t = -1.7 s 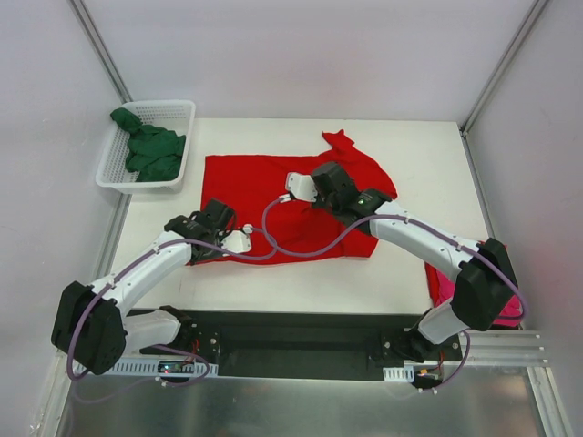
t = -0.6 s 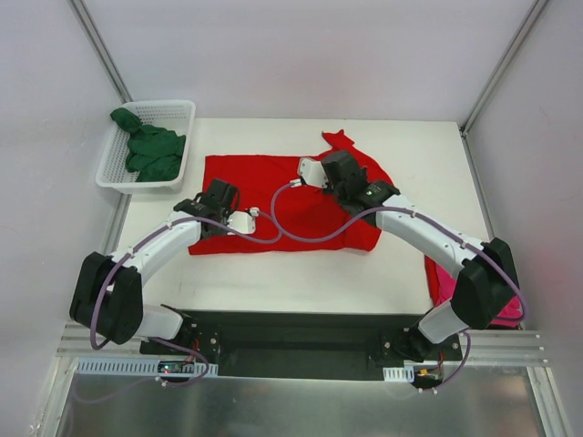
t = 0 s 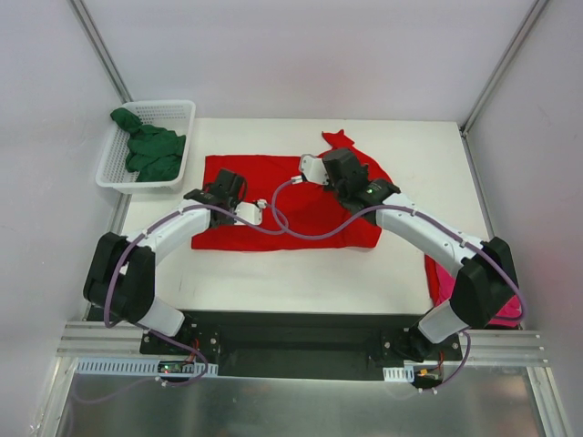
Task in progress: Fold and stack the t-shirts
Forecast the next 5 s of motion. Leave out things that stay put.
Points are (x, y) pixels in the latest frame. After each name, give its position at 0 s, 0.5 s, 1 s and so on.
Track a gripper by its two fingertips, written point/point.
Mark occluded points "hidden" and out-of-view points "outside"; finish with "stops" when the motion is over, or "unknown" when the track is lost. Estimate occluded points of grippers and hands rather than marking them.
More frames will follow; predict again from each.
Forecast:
robot's left gripper: (206, 210)/(206, 211) (209, 209)/(209, 210) (208, 205)/(208, 207) (213, 197)/(212, 199) (213, 200)/(213, 201) (215, 195)/(215, 197) (214, 179)/(210, 209) (207, 174)/(207, 206) (217, 198)/(226, 227) (233, 213)/(247, 238) (239, 226)/(251, 252)
robot's right gripper: (357, 168)/(357, 168) (355, 171)/(355, 171) (361, 169)/(361, 169) (362, 166)/(362, 166) (359, 168)/(359, 168) (356, 166)/(356, 166) (352, 164)/(352, 164) (350, 175)/(359, 145) (342, 248)/(358, 228) (339, 249)/(352, 239) (345, 242)/(351, 238)

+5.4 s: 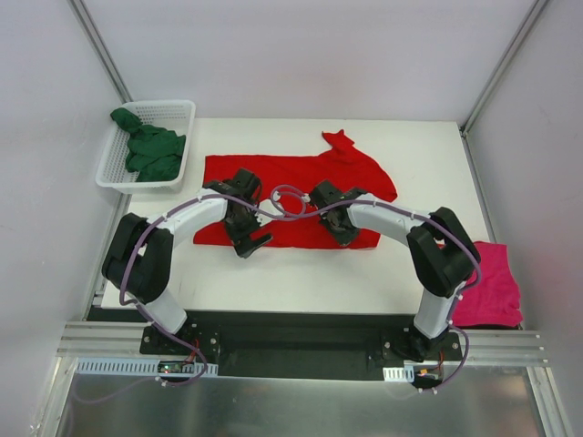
robot's right gripper: (348, 242)/(349, 241) (352, 242)/(352, 242) (355, 246)/(357, 244) (355, 253)/(358, 249) (346, 253)/(349, 250) (346, 247)/(349, 244) (349, 245)/(349, 245) (361, 235)/(365, 231) (357, 245)/(361, 240) (344, 252)/(351, 245) (342, 247)/(348, 240)

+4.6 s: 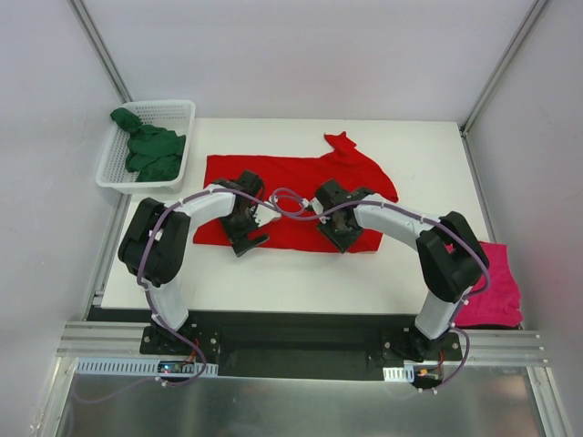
robot's left gripper: (226, 228)/(239, 254) (225, 229)/(238, 254) (224, 229)/(237, 254) (222, 229)/(235, 255) (221, 230)/(234, 255) (220, 230)/(233, 256) (220, 230)/(233, 255) (216, 230)/(228, 256) (215, 230)/(228, 256) (216, 236)/(227, 253) (219, 242)/(220, 243)
robot's right gripper: (342, 251)/(349, 244) (343, 246)/(350, 239) (349, 244)/(354, 238) (346, 248)/(351, 242) (349, 245)/(350, 244) (352, 247)/(353, 245) (356, 249)/(356, 249) (364, 255)/(364, 255) (372, 254)/(372, 254) (370, 252)/(370, 252) (369, 250)/(369, 250)

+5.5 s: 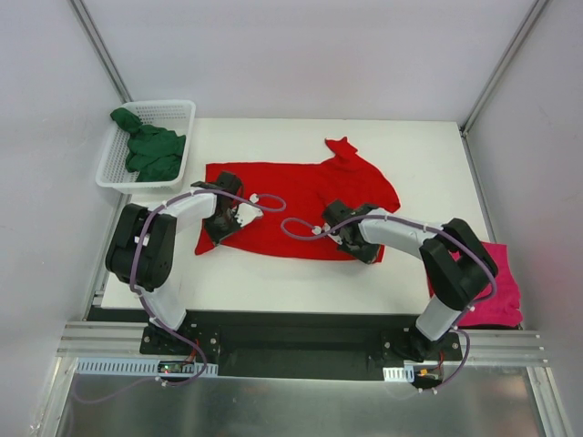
robot's left gripper: (214, 243)/(215, 244) (209, 242)/(210, 243) (206, 242)/(207, 243) (206, 242)/(206, 244) (203, 244)/(204, 245) stops
robot's right gripper: (374, 257)/(374, 257) (374, 261)/(380, 250) (381, 258)/(388, 249) (361, 260)/(367, 253) (359, 265)/(365, 259) (369, 259)/(376, 254) (366, 260)/(368, 259) (376, 257)/(376, 257) (389, 254)/(389, 254) (401, 247)/(401, 247) (412, 242)/(413, 240)

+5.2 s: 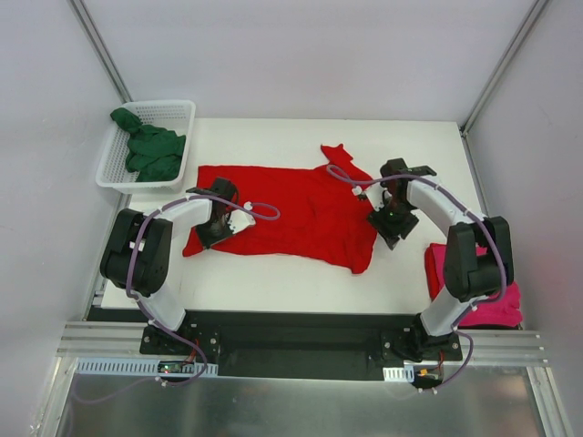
robot's right gripper: (391, 248)/(401, 238) (366, 252)/(374, 245) (360, 251)/(368, 244) (363, 251)/(371, 243) (368, 252)/(368, 252) (383, 248)/(383, 248) (390, 248)/(390, 248) (395, 245)/(395, 245) (398, 240)/(398, 240) (400, 235)/(401, 234) (402, 235)/(410, 227)

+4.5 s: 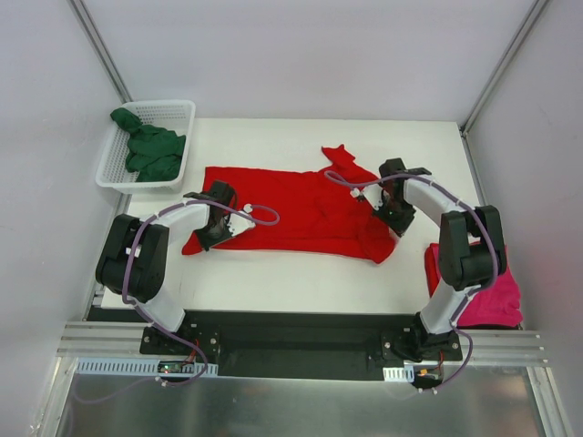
robot's right gripper: (400, 235)/(401, 234) (402, 235)/(410, 227) (366, 266)/(371, 257) (358, 274)/(361, 267) (356, 271)/(360, 263) (364, 265)/(365, 262) (375, 271)/(377, 266) (374, 261)/(378, 255) (360, 267)/(363, 260) (359, 273)/(362, 267) (362, 264)/(365, 257)

